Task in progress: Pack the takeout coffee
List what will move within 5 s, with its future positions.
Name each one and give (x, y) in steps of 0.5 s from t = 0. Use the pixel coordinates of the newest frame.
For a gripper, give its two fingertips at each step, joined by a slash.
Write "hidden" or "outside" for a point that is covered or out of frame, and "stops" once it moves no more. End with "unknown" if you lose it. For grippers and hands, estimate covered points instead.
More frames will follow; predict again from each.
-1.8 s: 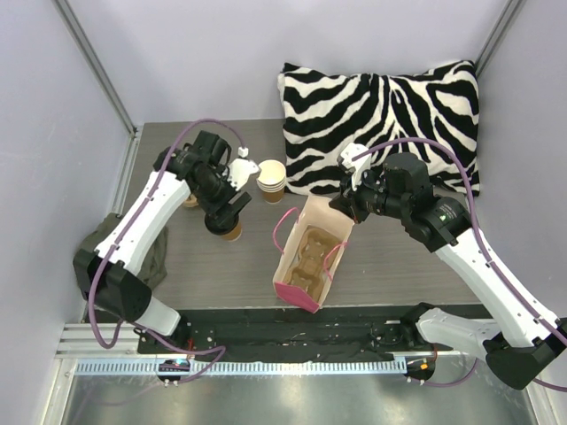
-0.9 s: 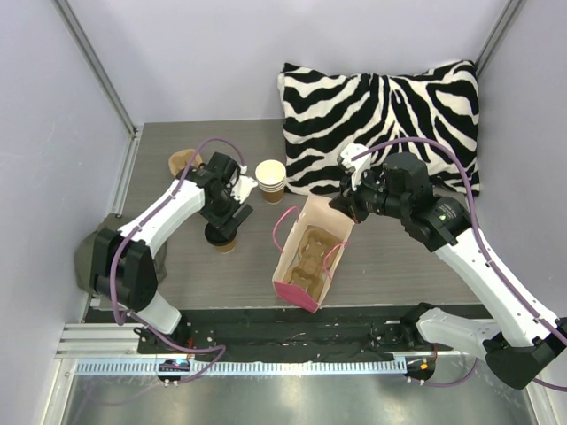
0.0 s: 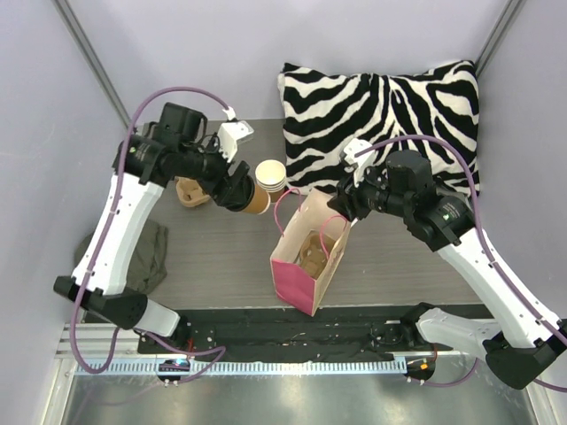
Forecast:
brown coffee cup with black lid: (248, 197) (259, 163) hidden hidden hidden hidden hidden hidden (276, 237) (276, 229) (270, 239)
paper bag with pink handles: (309, 252) (309, 252) (309, 254) (308, 257) (303, 260) (298, 262) (298, 263) (299, 264) (295, 256) (285, 234) (277, 237)
brown pulp cup carrier: (311, 260) (311, 260) (310, 261) (308, 262) (303, 264) (297, 266) hidden hidden (292, 257) (289, 236) (284, 242)
robot's left gripper: (231, 180)/(246, 199) (230, 146)/(246, 170) (283, 176)/(292, 209) (290, 203)/(298, 233) (296, 218)/(303, 247) (291, 230)/(295, 258) (294, 235)/(295, 265) (294, 239)/(294, 268) (273, 227)/(279, 256) (264, 208)/(278, 232) (259, 224)/(271, 249)
robot's right gripper: (329, 202)/(338, 192) (331, 195)/(347, 180) (339, 187)/(356, 175) (330, 194)/(339, 187) (329, 200)/(329, 200) (328, 225)/(340, 216) (314, 204)/(328, 180) (297, 218)/(300, 190) (295, 205)/(295, 205) (301, 198)/(301, 198) (301, 199)/(301, 199)

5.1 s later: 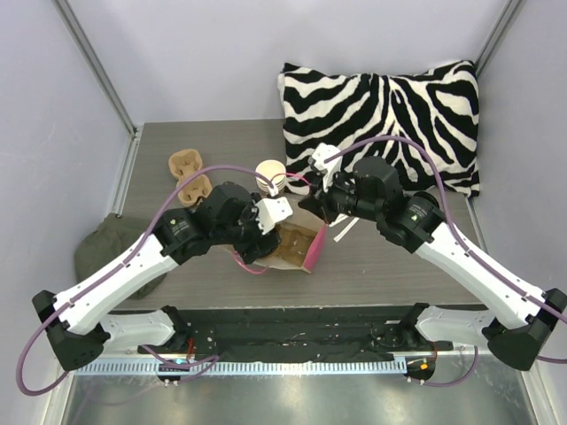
brown coffee cup with black lid: (268, 241) hidden hidden (263, 243) (261, 247) (259, 249) (258, 249) hidden hidden hidden hidden
paper bag with pink handles: (276, 238) (278, 256) (276, 258) (276, 256) (272, 260) (270, 262) (266, 261) (268, 256) (272, 247) (277, 231) (280, 217)
brown pulp cup carrier: (283, 243) (285, 254) (284, 255) (283, 251) (280, 252) (278, 252) (275, 252) (277, 247) (282, 239) (283, 230) (283, 222)
robot's left gripper: (258, 225)/(269, 249) (259, 234)/(266, 262) (257, 233)/(261, 261) (260, 236)/(263, 264) (261, 241)/(260, 267) (260, 239)/(260, 265) (253, 239)/(254, 264) (255, 234)/(258, 259) (259, 224)/(262, 249) (262, 212)/(266, 236) (264, 202)/(268, 225)
robot's right gripper: (301, 202)/(301, 201) (300, 225)/(300, 224) (297, 225)/(297, 224) (291, 221)/(292, 221) (290, 225)/(290, 225) (287, 230)/(287, 230) (286, 234)/(286, 233) (286, 234)/(286, 234) (292, 218)/(292, 218) (295, 201)/(295, 201) (299, 186)/(299, 186)

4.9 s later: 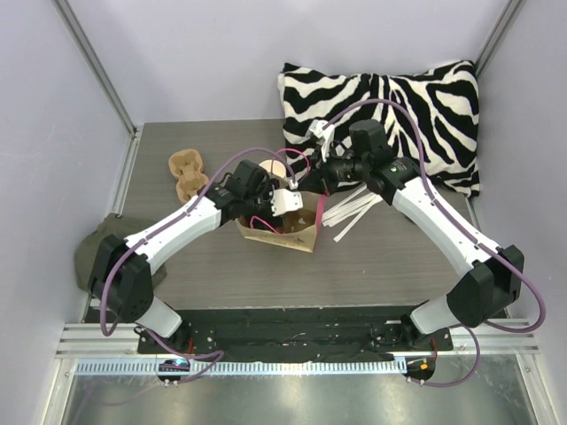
paper bag with pink handles: (280, 217) (280, 215) (281, 212) (281, 211) (281, 211) (280, 214) (277, 218) (276, 219) (270, 220) stops
white wrapped straw: (346, 202) (346, 202) (346, 202) (346, 202) (346, 202) (345, 202) (343, 202) (341, 202) (334, 203) stops

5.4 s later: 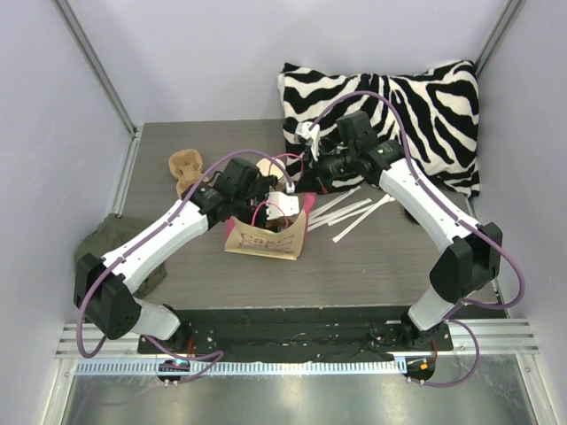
robot's left gripper: (266, 199)/(268, 232) (272, 201)/(270, 235) (274, 193)/(272, 228) (274, 188)/(275, 218) (275, 188)/(277, 205) (276, 178)/(278, 187) (241, 141)/(252, 151) (229, 142)/(252, 154) (224, 143)/(249, 150) (211, 144)/(235, 146) (203, 153)/(225, 153)
robot's right gripper: (296, 188)/(296, 188) (296, 188)/(297, 188) (297, 188)/(297, 187) (297, 187)/(297, 187) (298, 188)/(298, 188) (298, 189)/(298, 189) (293, 191)/(294, 186) (287, 184)/(292, 165) (331, 152)/(345, 139) (343, 190)/(345, 178) (334, 205)/(332, 194)

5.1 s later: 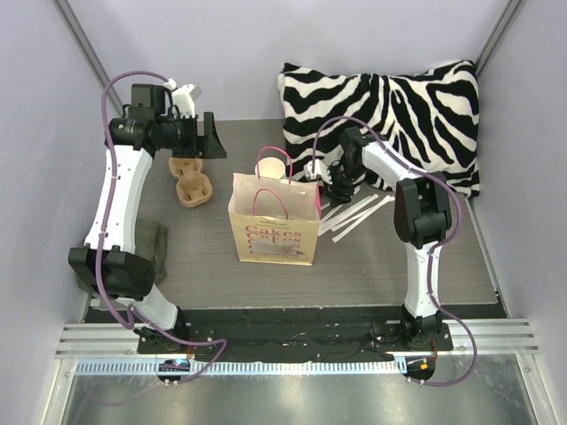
white wrapped straw: (335, 203) (334, 203) (333, 195) (334, 165) (333, 103) (290, 100) (258, 154) (264, 182) (267, 201) (270, 219) (269, 218)
robot's left gripper: (203, 153)/(226, 154) (207, 160)/(229, 159) (202, 159)/(224, 157) (200, 154)/(223, 151) (190, 128)/(215, 127) (183, 118)/(211, 117) (174, 125)/(203, 123) (174, 128)/(203, 126) (175, 133)/(203, 131) (168, 138)/(197, 136) (176, 147)/(202, 146)
robot's right gripper: (332, 206)/(330, 196) (326, 210)/(324, 201) (322, 200)/(322, 200) (321, 173)/(321, 173) (333, 104)/(333, 104) (293, 89)/(293, 89) (256, 150)/(256, 150) (270, 187)/(270, 187) (276, 201)/(277, 199) (275, 188)/(278, 179) (331, 114)/(350, 103)

